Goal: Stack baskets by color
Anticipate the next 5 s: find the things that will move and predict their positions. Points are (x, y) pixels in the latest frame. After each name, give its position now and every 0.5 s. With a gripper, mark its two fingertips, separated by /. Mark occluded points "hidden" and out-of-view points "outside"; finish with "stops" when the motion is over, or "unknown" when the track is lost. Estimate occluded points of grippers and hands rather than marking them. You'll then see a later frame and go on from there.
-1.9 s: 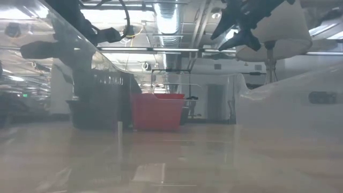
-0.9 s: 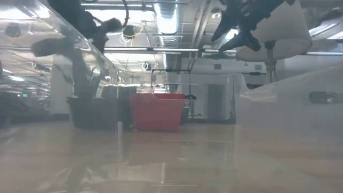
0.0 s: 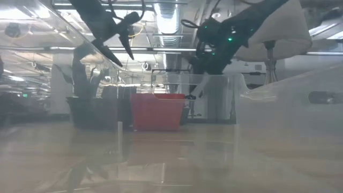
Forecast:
black plastic basket: (169, 116) (164, 116) hidden hidden hidden hidden (144, 109) (139, 64) (116, 65) (108, 81) (106, 92)
robot's left gripper: (124, 67)/(134, 61) (128, 70)/(136, 65) (123, 71)/(131, 67) (133, 95)/(141, 93) (139, 108)/(147, 107) (140, 113)/(143, 112) (145, 109)/(145, 109) (127, 62)/(127, 62) (89, 61)/(89, 61) (78, 82)/(78, 82) (74, 88)/(74, 88)
robot's right gripper: (191, 89)/(200, 95) (184, 103)/(194, 107) (169, 91)/(179, 96) (204, 42)/(214, 49) (217, 19)/(227, 28) (218, 16)/(227, 25) (218, 15)/(228, 25) (219, 15)/(228, 25) stops

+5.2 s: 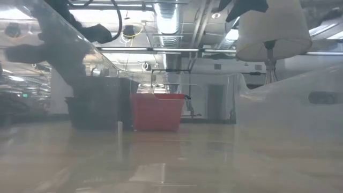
black plastic basket: (106, 95) (102, 103) (100, 108) (99, 109) stops
clear plastic bin: (296, 110) (296, 110) (296, 110) (296, 110) (296, 110) (294, 110) (292, 110) (256, 110) (238, 110) (236, 110) (235, 110)
robot's left gripper: (77, 88)/(77, 88) (77, 88)/(77, 88) (72, 89)/(81, 87) (78, 70)/(93, 62) (107, 38)/(117, 25) (107, 40)/(118, 27) (107, 40)/(118, 26) (107, 40)/(117, 26) (105, 39)/(116, 25) outside outside
robot's right gripper: (220, 13)/(228, 23) (220, 13)/(228, 23) (220, 13)/(228, 23) (237, 26)/(247, 33) (282, 40)/(296, 45) (267, 75)/(283, 80) (243, 103)/(257, 106) (212, 99)/(224, 104) (196, 82)/(206, 90) (218, 8)/(225, 25) outside

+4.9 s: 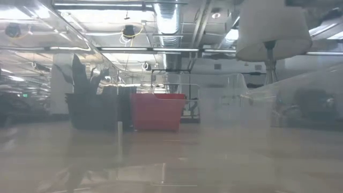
clear plastic bin: (173, 121) (173, 121) (173, 121) (173, 121) (171, 121) (170, 108) (189, 56) (225, 21) (226, 37) (232, 68) (234, 66)
robot's left gripper: outside outside (76, 26)/outside (88, 56)/(116, 36) (80, 87)/(112, 71) (89, 96)/(92, 95) (146, 51)/(146, 51) (194, 37)/(194, 37) (198, 50)/(198, 50) (200, 68)/(200, 68) (200, 68)/(200, 68)
robot's right gripper: outside outside/(286, 9) outside/(288, 15) outside/(300, 18) (303, 13)/(309, 31) (324, 16)/(330, 34) outside outside outside stops

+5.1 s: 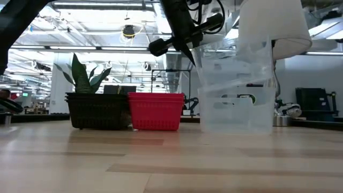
clear plastic bin: (236, 110) (236, 110) (232, 110) (229, 110) (225, 110) (222, 110) stops
clear plastic bin: (234, 65) (231, 66) (226, 69) (223, 70) (220, 84) (218, 94) (218, 94) (218, 94) (217, 95) (218, 97) (219, 98)
robot's left gripper: (199, 69)/(199, 69) (196, 71)/(196, 71) (195, 73)/(195, 73) (196, 72)/(196, 72) (193, 73)/(198, 71) (199, 59)/(205, 55) (219, 56)/(219, 56) (214, 72)/(214, 72) (225, 58)/(225, 58) (213, 75)/(213, 75) (203, 15)/(203, 15)
robot's right gripper: outside outside outside outside outside outside outside outside outside outside (289, 34)/(290, 40)

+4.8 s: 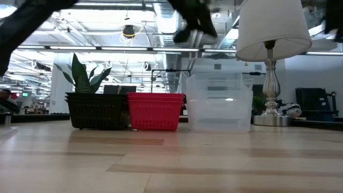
clear plastic bin: (219, 98) (219, 98) (219, 98) (219, 98) (220, 97) (220, 85) (220, 96) (220, 102) stops
clear plastic bin: hidden hidden hidden hidden hidden hidden hidden hidden hidden (335, 105) (252, 98)
robot's left gripper: (218, 41)/(218, 41) outside outside outside outside outside outside outside outside outside outside
robot's right gripper: (320, 38)/(332, 44) (257, 41)/(250, 45) (236, 71)/(229, 72) (230, 89)/(228, 88) (231, 87)/(231, 87) (229, 65)/(229, 65) (233, 72)/(232, 73) (313, 21)/(309, 36) outside (338, 93)/(313, 96) (206, 37)/(205, 54)

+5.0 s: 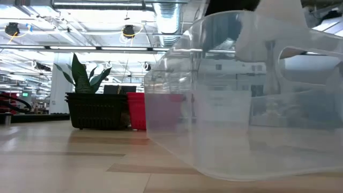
clear plastic bin: (252, 98) (252, 98) (252, 98) (252, 98) (244, 97) (225, 95) (205, 51) (205, 19) (213, 32) (214, 54) (220, 63)
robot's left gripper: outside outside (119, 56)/(150, 52) (132, 64)/(167, 59) (147, 94)/(185, 90) (157, 107)/(158, 107) (181, 50)/(181, 50) (177, 31)/(177, 31) (192, 49)/(192, 49) (191, 64)/(191, 64) (195, 69)/(195, 69)
robot's right gripper: (206, 37)/(205, 54) outside/(317, 9) outside outside outside outside outside outside outside outside outside

